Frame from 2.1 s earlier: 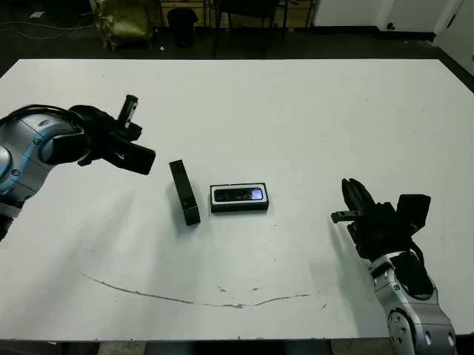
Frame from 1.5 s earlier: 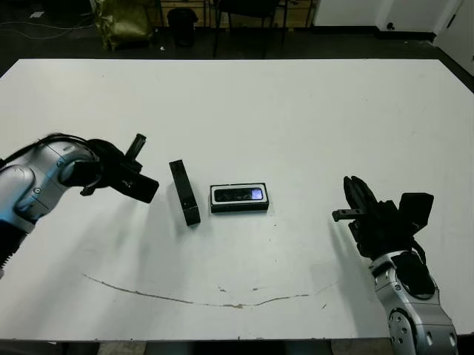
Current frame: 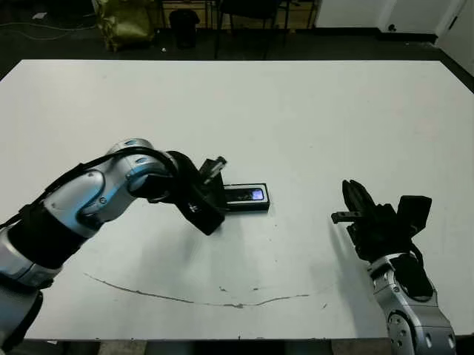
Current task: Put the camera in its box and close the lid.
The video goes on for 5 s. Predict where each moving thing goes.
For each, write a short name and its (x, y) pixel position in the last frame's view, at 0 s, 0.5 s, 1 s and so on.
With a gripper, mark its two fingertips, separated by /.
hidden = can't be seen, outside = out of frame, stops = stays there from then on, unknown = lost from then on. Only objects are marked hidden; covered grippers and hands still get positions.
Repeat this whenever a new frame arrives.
black box lid: (210, 190) (211, 196) (215, 198) (218, 195) stops
left gripper: (199, 195)/(200, 198) (201, 200)/(203, 204) (200, 204)/(201, 207) (188, 202)/(190, 206) (170, 197)/(173, 200) (173, 124)/(176, 128) (127, 172)/(158, 181) (146, 198)/(191, 200) (165, 209)/(215, 207) (188, 216)/(236, 208) (182, 219)/(230, 209)
right gripper: (344, 180)/(352, 180) (343, 182)/(350, 181) (342, 183)/(350, 183) (342, 184)/(349, 184) (341, 185)/(348, 184) (340, 185)/(347, 184) (331, 187)/(338, 186) (328, 190)/(335, 190) (327, 190)/(334, 190) (326, 193)/(333, 192) (324, 196)/(331, 195)

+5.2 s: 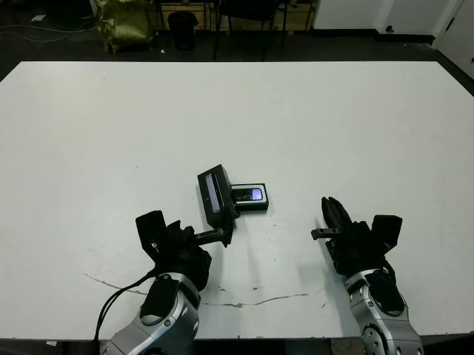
black box lid: (218, 195) (218, 195) (218, 195) (218, 195) (218, 195) (219, 195) (220, 194) (219, 194) (217, 194) (214, 191) (212, 186)
left gripper: (179, 220)/(227, 210) (191, 224)/(238, 212) (196, 222)/(243, 212) (198, 222)/(244, 212) (202, 217)/(247, 210) (206, 210)/(251, 203) (207, 207)/(253, 197) (209, 209)/(254, 200) (210, 213)/(254, 205) (209, 216)/(234, 208) (207, 214)/(218, 211)
right gripper: (324, 197)/(330, 197) (324, 197)/(330, 197) (330, 199)/(337, 199) (331, 203)/(338, 203) (329, 207)/(336, 207) (329, 209)/(336, 209) (330, 210)/(336, 210) (330, 210)/(337, 210) (331, 212)/(338, 212) stops

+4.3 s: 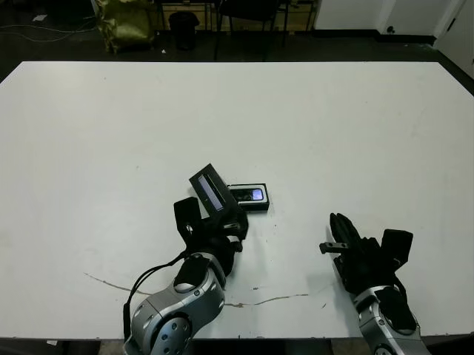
black box lid: (215, 194) (213, 188) (210, 183) (206, 181) stops
left gripper: (210, 217)/(241, 207) (208, 215)/(224, 210) (205, 214)/(212, 212) (197, 212)/(217, 209) (180, 206)/(227, 204) (183, 194)/(230, 190) (179, 194)/(225, 188) (183, 195)/(229, 189) (186, 196)/(232, 191) (185, 195)/(232, 190) (184, 193)/(231, 187)

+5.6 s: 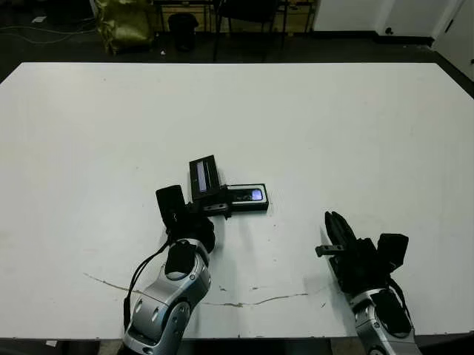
black box lid: (206, 181) (198, 182) (182, 127) (165, 72) (167, 43) (214, 116) (222, 165) (229, 177) (244, 171) (246, 171) (246, 175)
left gripper: (181, 192)/(224, 185) (181, 194)/(211, 188) (157, 140)/(193, 141) (133, 86)/(175, 94) (129, 51)/(169, 70) (185, 99)/(200, 134) (202, 143)/(209, 175) (208, 155)/(214, 185) (221, 151)/(226, 179) (223, 150)/(228, 178) (224, 154)/(228, 182)
right gripper: (327, 212)/(333, 212) (327, 213)/(334, 212) (327, 214)/(334, 213) (327, 215)/(334, 214) (327, 216)/(334, 215) (335, 213)/(342, 213) (356, 200)/(363, 200) (363, 187)/(370, 187) (349, 195)/(356, 195) (344, 198)/(350, 198) (342, 201)/(349, 201)

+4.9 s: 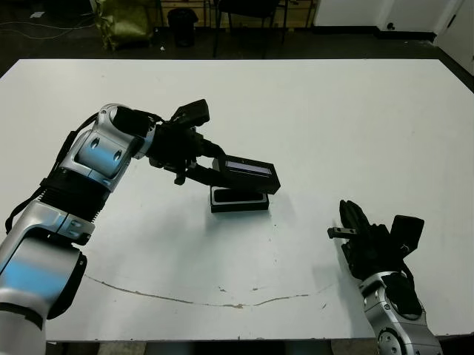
black box lid: (247, 174) (246, 179) (247, 183) (247, 185) (248, 186) (248, 188) (244, 190) (238, 188) (232, 183) (232, 184) (239, 176)
left gripper: (224, 153)/(228, 181) (224, 157)/(227, 185) (226, 162)/(229, 189) (227, 163)/(230, 191) (229, 165)/(231, 194) (229, 166)/(231, 196) (221, 169)/(225, 198) (213, 169)/(219, 197) (207, 166)/(213, 194) (207, 168)/(213, 196) (212, 160)/(218, 189)

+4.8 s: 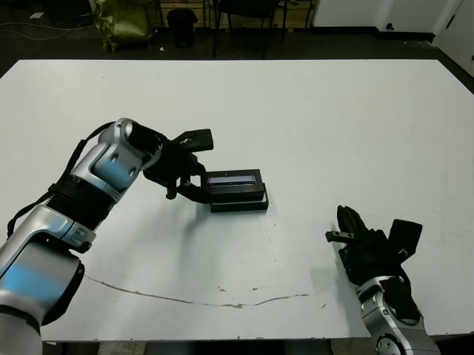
black box lid: (233, 186) (248, 162) (249, 179) (248, 180) (247, 181) (246, 183) (246, 186) (245, 191) (242, 192) (240, 194) (237, 195)
left gripper: (207, 170)/(213, 198) (219, 145)/(226, 175) (225, 158)/(227, 186) (225, 159)/(227, 187) (225, 160)/(226, 188) (225, 162)/(226, 190) (225, 166)/(225, 194) (225, 172)/(226, 200) (222, 174)/(223, 201) (219, 177)/(220, 203) (215, 179)/(217, 207)

